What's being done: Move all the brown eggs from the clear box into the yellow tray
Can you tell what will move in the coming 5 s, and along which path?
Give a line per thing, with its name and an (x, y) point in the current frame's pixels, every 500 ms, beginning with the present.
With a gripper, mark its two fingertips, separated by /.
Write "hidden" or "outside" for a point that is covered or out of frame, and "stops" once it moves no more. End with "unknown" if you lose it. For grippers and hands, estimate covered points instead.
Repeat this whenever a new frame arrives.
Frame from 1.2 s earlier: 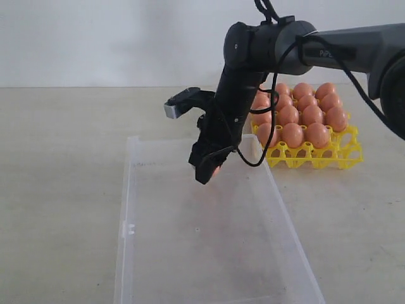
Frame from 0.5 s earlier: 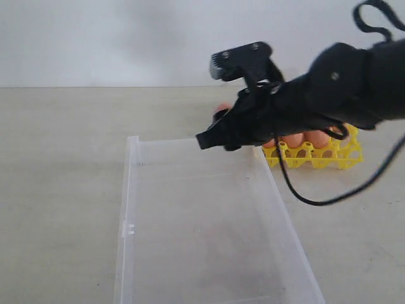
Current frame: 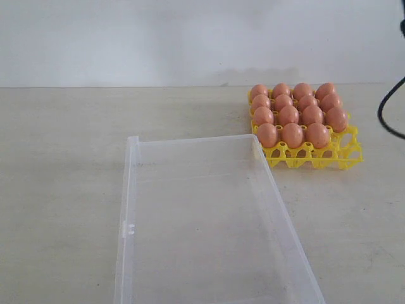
brown egg: hidden hidden (355, 109) (347, 129) (346, 131) stops
robot's right gripper: outside (357, 53)/(363, 66) (337, 123)/(353, 119) (336, 133)/(351, 130) (336, 132)/(356, 130) (344, 97)/(363, 98) (334, 65)/(334, 65) outside outside (359, 95)/(359, 95) outside

